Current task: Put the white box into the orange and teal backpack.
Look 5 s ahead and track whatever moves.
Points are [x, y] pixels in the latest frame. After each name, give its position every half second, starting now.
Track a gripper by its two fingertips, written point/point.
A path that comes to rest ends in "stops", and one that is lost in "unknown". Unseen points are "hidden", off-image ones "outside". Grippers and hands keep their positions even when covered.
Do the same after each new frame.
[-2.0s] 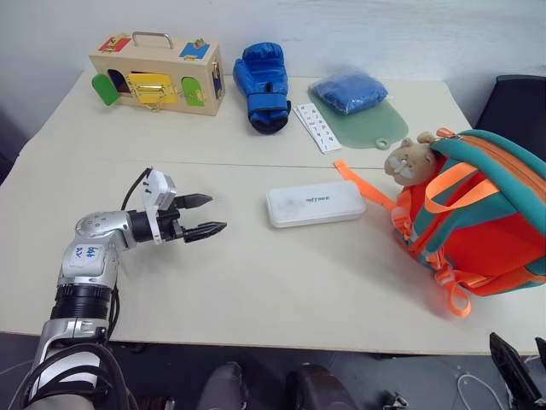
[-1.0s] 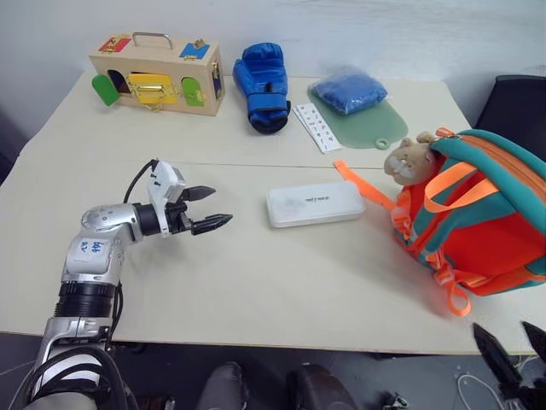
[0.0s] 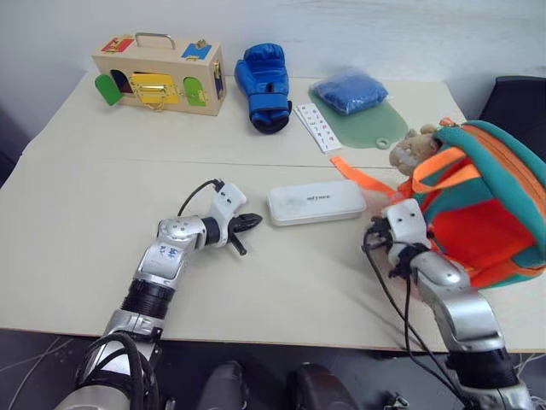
white box: [317, 202] [302, 207] [283, 212] [282, 216] [280, 221] [276, 225] [280, 225] [284, 225] [285, 214] [284, 202] [284, 189]
orange and teal backpack: [483, 205] [475, 197] [468, 193] [468, 193] [467, 192] [467, 192] [471, 196] [476, 199] [478, 199] [477, 197] [476, 195]
beige plush zipper charm: [414, 153] [418, 141] [417, 138] [416, 137] [416, 136] [415, 136] [421, 138] [427, 141] [430, 141] [427, 139] [425, 138]
left gripper: [258, 220]/[262, 218] [257, 219]/[260, 217] [254, 219]/[258, 217] [244, 221]/[247, 219] [233, 224]/[236, 222] [223, 236]/[226, 234] [232, 228]/[235, 225] [241, 220]/[245, 216] [250, 215]/[254, 210] [257, 208]/[261, 202] [264, 201]/[268, 195]
right gripper: [375, 219]/[378, 222] [356, 217]/[359, 220] [333, 226]/[335, 230] [331, 229]/[334, 233] [330, 232]/[333, 235] [328, 238]/[330, 241] [330, 235]/[333, 238] [333, 232]/[335, 236] [355, 238]/[358, 244] [383, 244]/[387, 254] [411, 251]/[415, 264]

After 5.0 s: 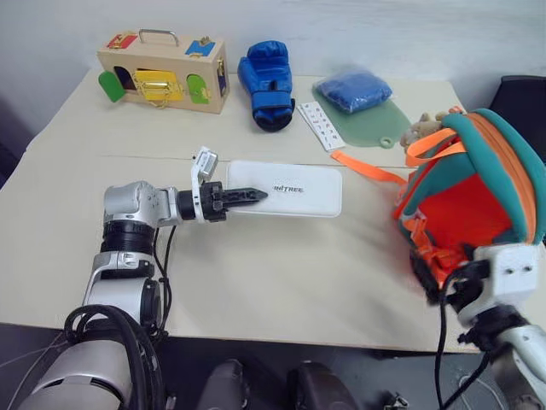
white box: [284, 189] [267, 150] [254, 143] [253, 140] [251, 137] [240, 120] [241, 110] [271, 136] [297, 134] [307, 114] [297, 121]
orange and teal backpack: [476, 195] [476, 178] [471, 174] [469, 171] [469, 166] [450, 172] [421, 186] [424, 198] [431, 207] [433, 211] [437, 208]
beige plush zipper charm: [425, 138] [436, 123] [433, 120] [433, 117] [432, 111] [389, 132] [330, 173] [338, 199] [344, 207] [334, 194] [337, 184]
left gripper: [264, 201]/[268, 195] [251, 169]/[254, 162] [241, 161]/[244, 154] [241, 159]/[244, 152] [239, 155]/[242, 149] [228, 142]/[230, 134] [224, 135]/[227, 128] [245, 160]/[249, 155] [267, 158]/[271, 154] [275, 138]/[280, 133] [267, 143]/[272, 140]
right gripper: [411, 251]/[415, 264] [421, 179]/[424, 198] [394, 174]/[398, 193] [386, 156]/[389, 172] [397, 138]/[400, 154] [394, 163]/[399, 174] [383, 202]/[391, 207] [382, 217]/[391, 220] [386, 221]/[394, 224] [392, 225]/[400, 229] [408, 208]/[416, 213]

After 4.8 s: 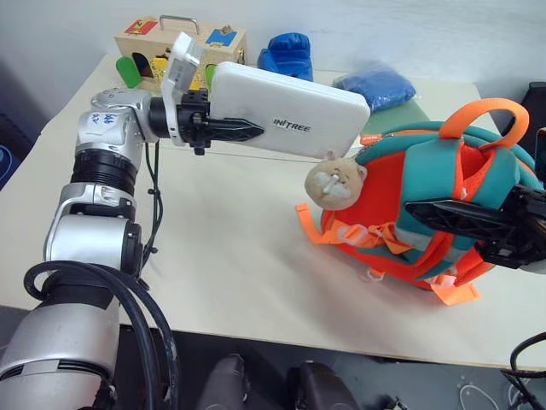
white box: [289, 111] [310, 137] [308, 151] [321, 147] [334, 144] [345, 144] [359, 171] hidden hidden hidden hidden
orange and teal backpack: [435, 205] [440, 212] [448, 217] [455, 232] [458, 241] [460, 241] [450, 234] [444, 239] [438, 231] [437, 232] [435, 236]
beige plush zipper charm: [334, 182] [341, 188] [350, 193] [357, 200] [359, 203] [365, 200] [354, 205] [344, 216] [349, 210] [351, 170] [347, 172]
left gripper: [260, 135]/[264, 131] [278, 156]/[283, 153] [278, 167]/[283, 164] [298, 159]/[303, 157] [314, 152]/[320, 149] [327, 149]/[333, 146] [348, 169]/[354, 167] [365, 211]/[368, 214] [338, 161]/[332, 191] [344, 154]/[332, 196] [344, 138]/[335, 181]
right gripper: [405, 206]/[413, 211] [413, 212]/[421, 217] [437, 211]/[444, 216] [434, 232]/[442, 236] [421, 250]/[429, 253] [418, 253]/[426, 256] [416, 255]/[424, 259] [405, 249]/[413, 253] [386, 255]/[395, 258] [382, 267]/[390, 268] [387, 266]/[396, 268]

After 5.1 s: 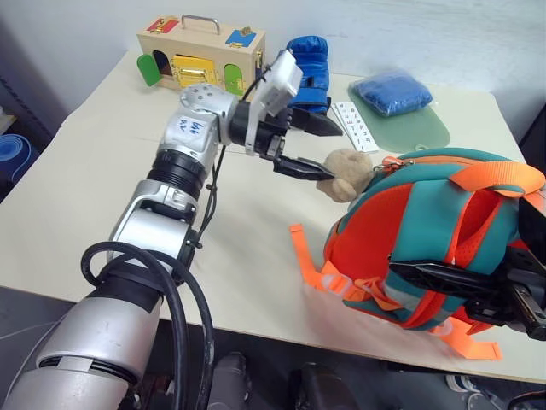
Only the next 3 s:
beige plush zipper charm: [346, 174] [346, 169] [304, 166] [291, 196] [291, 220] [285, 224] [293, 238]
left gripper: [343, 133]/[335, 176] [352, 155]/[346, 184] [305, 154]/[303, 174] [294, 187]/[290, 202] [293, 211]/[290, 226] [275, 201]/[274, 226] [242, 180]/[241, 214]
right gripper: [389, 265]/[398, 267] [388, 272]/[397, 273] [405, 262]/[412, 266] [402, 266]/[410, 268] [397, 266]/[406, 267] [414, 295]/[436, 279] [472, 324]/[487, 282]

